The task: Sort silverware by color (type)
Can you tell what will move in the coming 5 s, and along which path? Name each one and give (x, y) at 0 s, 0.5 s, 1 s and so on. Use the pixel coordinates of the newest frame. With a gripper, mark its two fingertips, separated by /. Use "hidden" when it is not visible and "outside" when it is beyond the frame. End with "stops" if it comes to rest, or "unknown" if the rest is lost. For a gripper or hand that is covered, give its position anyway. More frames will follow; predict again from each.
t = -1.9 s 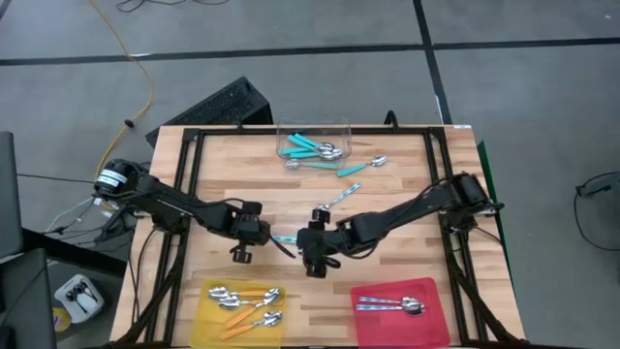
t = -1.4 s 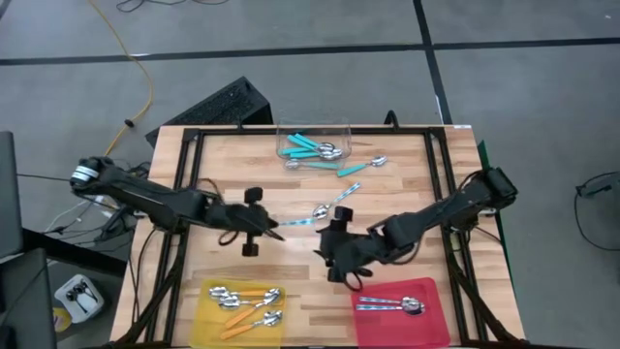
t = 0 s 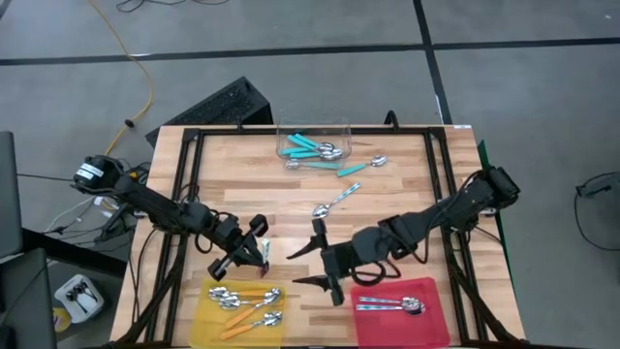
spoon with blue patterned handle: (264, 258) (265, 259) (271, 252) (276, 241) (278, 236) (280, 236) (282, 236) (285, 236) (305, 236) (342, 257) (365, 273)
robot's left gripper: (267, 264)/(267, 264) (269, 264)/(269, 264) (277, 254)/(277, 254) (280, 246)/(280, 246) (282, 240)/(282, 240) (283, 239)/(283, 240) (286, 236)/(283, 246) (287, 233)/(284, 245) stops
robot's right gripper: (293, 279)/(288, 256) (277, 275)/(272, 253) (272, 266)/(268, 244) (268, 244)/(269, 224) (270, 235)/(271, 226) (272, 234)/(272, 232) (274, 236)/(274, 234) (278, 234)/(278, 232) (297, 233)/(297, 231) (342, 260)/(341, 257) (362, 281)/(362, 278)

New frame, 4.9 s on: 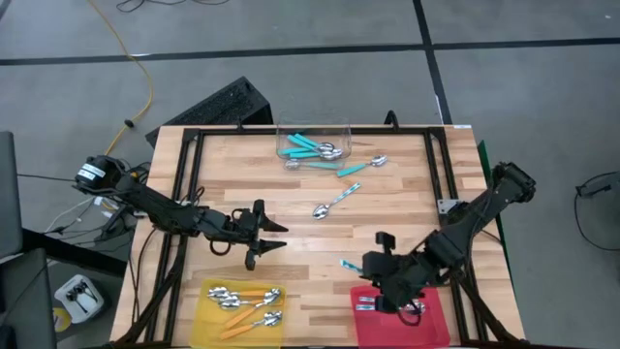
spoon with blue patterned handle: (363, 271) (374, 279) (379, 291) (391, 309) (395, 322) (396, 320) (396, 319) stops
robot's right gripper: (360, 276)/(360, 274) (374, 284)/(374, 281) (379, 293)/(379, 291) (398, 309)/(398, 307) (399, 324)/(399, 322) (396, 326)/(396, 324) (398, 322)/(398, 320) (394, 320)/(394, 316) (395, 320)/(394, 316) (396, 321)/(395, 311) (398, 324)/(396, 312)

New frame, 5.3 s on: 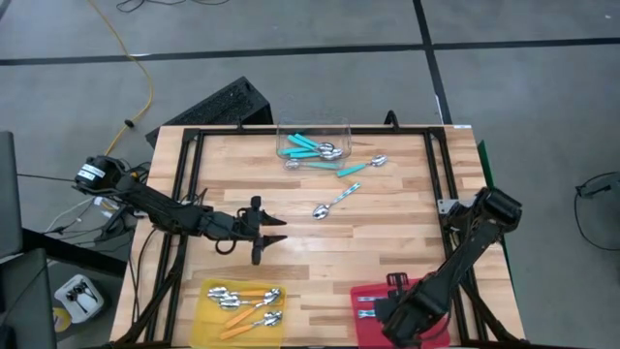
robot's right gripper: (395, 319)/(393, 307) (371, 283)/(369, 271) (341, 238)/(337, 228) (342, 211)/(339, 201) (338, 204)/(336, 194) stops

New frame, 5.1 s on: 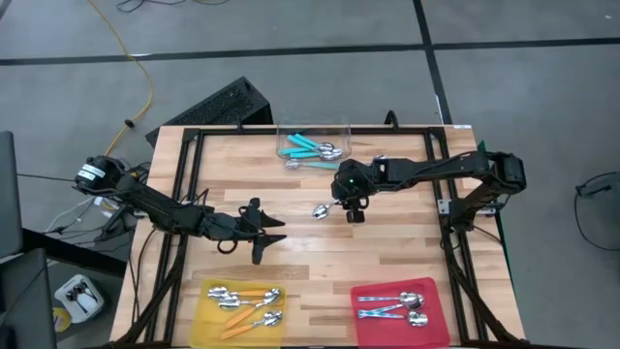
robot's left gripper: (285, 225)/(286, 235) (285, 225)/(286, 236) (285, 225)/(286, 236) (285, 225)/(286, 236) (285, 225)/(286, 236) (285, 225)/(286, 236) (284, 226)/(286, 236) (287, 226)/(288, 236) (290, 237)/(289, 248) (289, 243)/(287, 254) (289, 245)/(286, 255)

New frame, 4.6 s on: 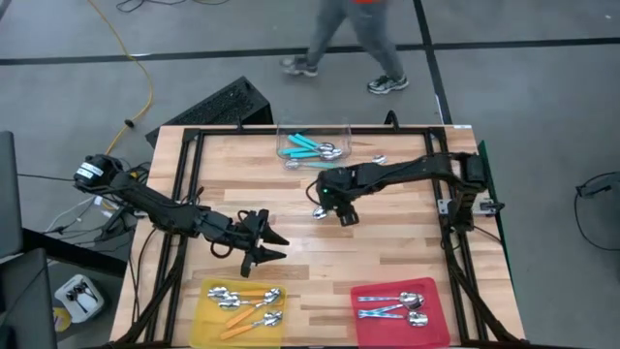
spoon with blue patterned handle: (336, 201) (336, 201) (336, 201) (336, 203) (335, 205) (330, 205) (322, 205) (320, 212) (339, 228) (369, 254) (395, 287)
robot's right gripper: (336, 211)/(332, 197) (331, 214)/(327, 201) (330, 217)/(326, 204) (329, 212)/(328, 204) (325, 212)/(325, 210) (321, 213)/(321, 212) (311, 209)/(311, 209) (304, 215)/(304, 214) (331, 236)/(331, 235) (364, 255)/(363, 254) (396, 297)/(395, 296)

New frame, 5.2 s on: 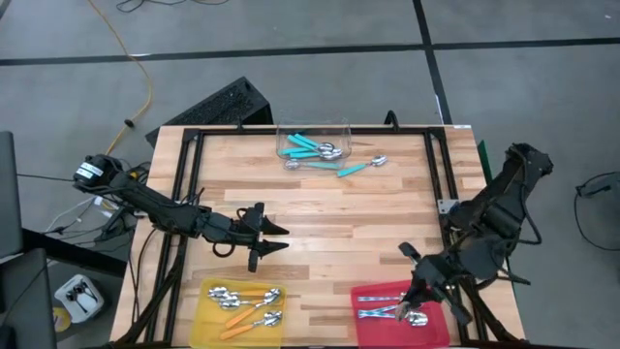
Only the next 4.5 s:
spoon with blue patterned handle: (404, 300) (410, 308) (407, 314) (405, 320) (405, 321) (403, 319) (400, 322) (399, 326) (397, 324) (394, 318)
robot's left gripper: (289, 234)/(289, 245) (289, 230)/(289, 241) (288, 228)/(289, 239) (288, 228)/(289, 239) (288, 227)/(289, 238) (287, 222)/(289, 233) stops
robot's right gripper: (403, 308)/(402, 307) (406, 317)/(405, 317) (397, 331)/(396, 330) (398, 326)/(397, 325) (396, 331)/(396, 330) (400, 332)/(400, 331) (393, 335)/(392, 335) (394, 339)/(394, 338) (391, 337)/(391, 336) (388, 331)/(388, 331)

